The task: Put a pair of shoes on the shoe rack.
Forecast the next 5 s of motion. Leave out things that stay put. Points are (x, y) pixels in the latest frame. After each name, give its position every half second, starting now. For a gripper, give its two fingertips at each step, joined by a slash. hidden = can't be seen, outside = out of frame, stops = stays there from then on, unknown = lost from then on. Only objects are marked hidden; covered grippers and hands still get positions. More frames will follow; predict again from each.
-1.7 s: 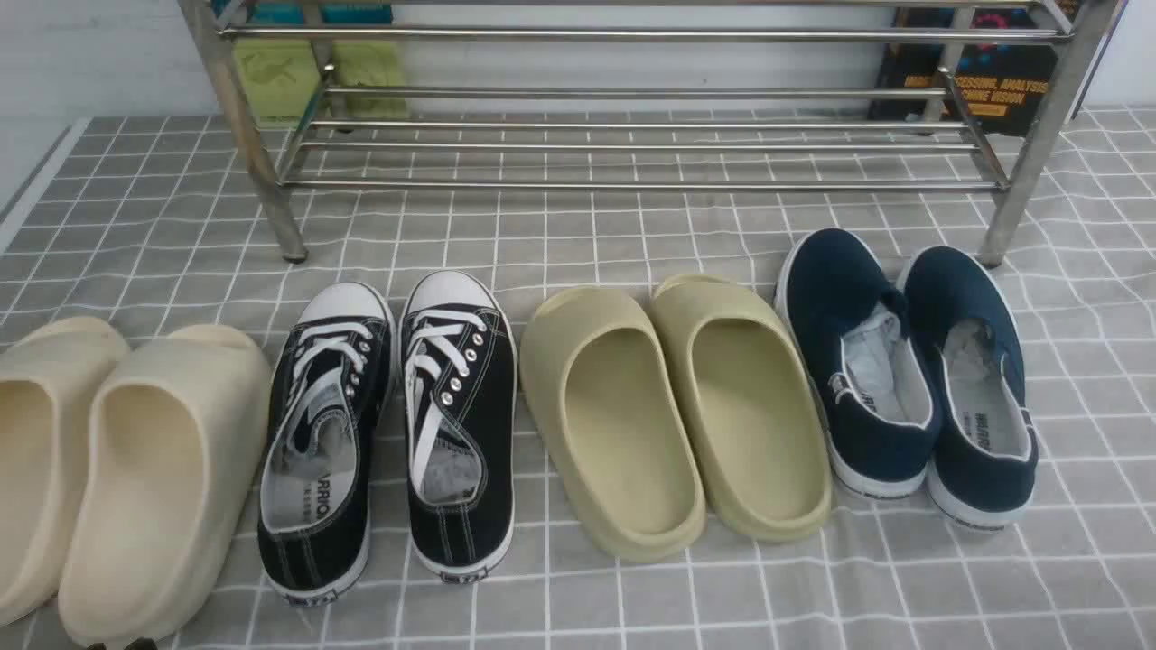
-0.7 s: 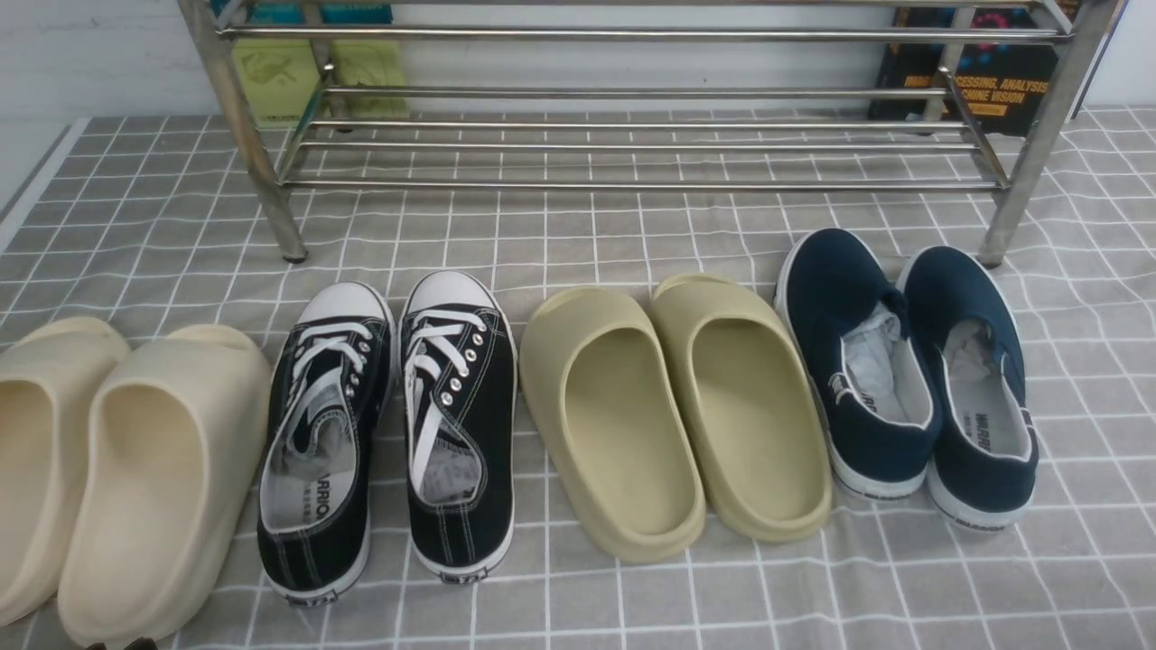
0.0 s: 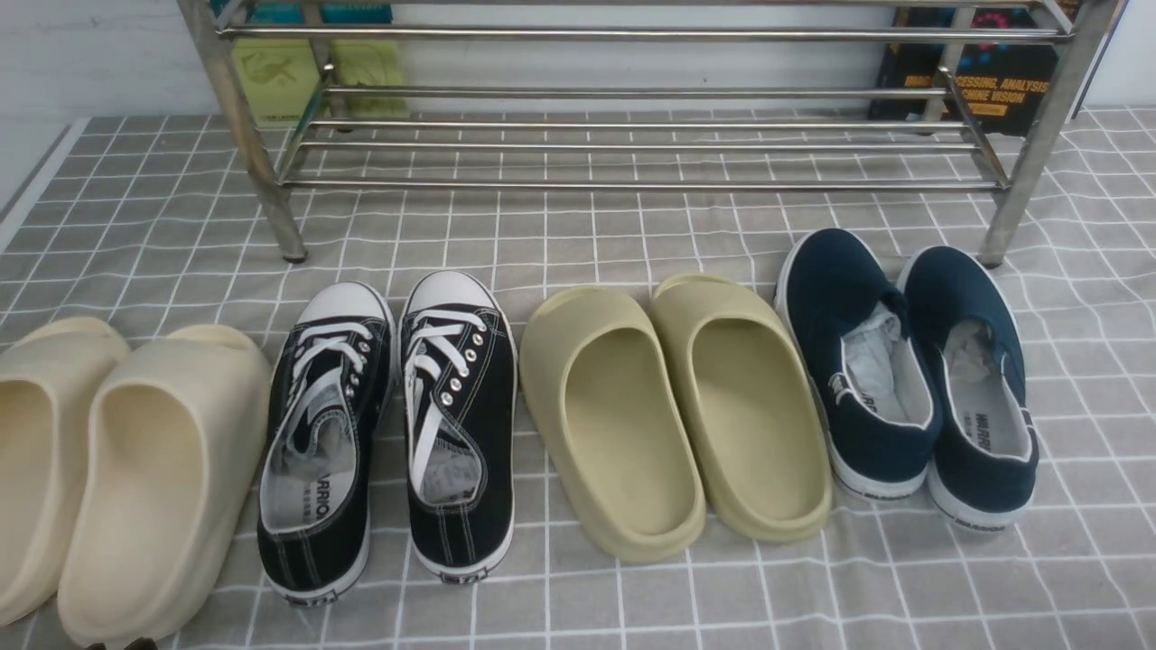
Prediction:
navy slip-on shoe: (856, 363) (856, 363) (856, 363) (856, 363) (859, 363) (868, 349) (841, 254) (787, 156) (785, 128) (774, 131) (768, 134)
navy slip-on shoe: (970, 386) (970, 386) (970, 386) (970, 386) (974, 386) (980, 387) (979, 388) (979, 388) (979, 388) (979, 388) (981, 366)
robot's right gripper: outside outside outside (1077, 350)/(1078, 349) (824, 399)/(867, 377) (854, 414)/(860, 410) (823, 304)/(829, 300) (786, 208)/(791, 206) (765, 168)/(775, 164) (832, 77)/(914, 51) (958, 425)/(1023, 410)

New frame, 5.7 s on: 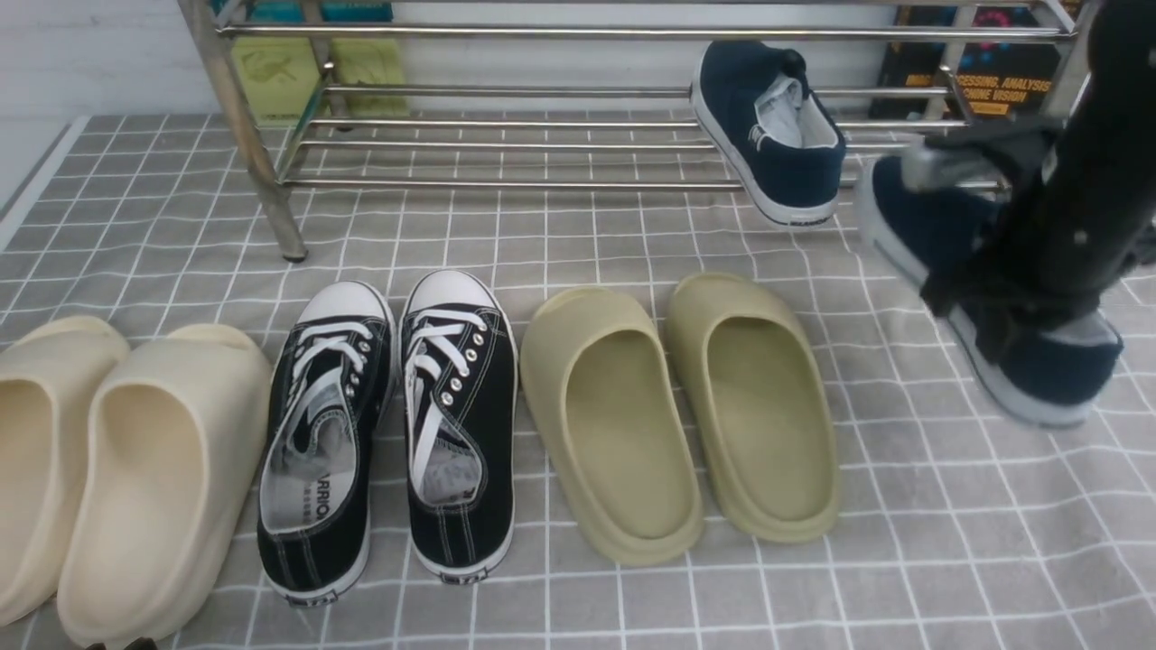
navy slip-on shoe: (988, 287) (930, 148) (896, 125) (892, 134) stops
robot's right gripper: (988, 359)/(992, 357) (920, 194)/(923, 193) (890, 164)/(900, 159) (902, 130)/(968, 105) outside outside outside outside outside stops

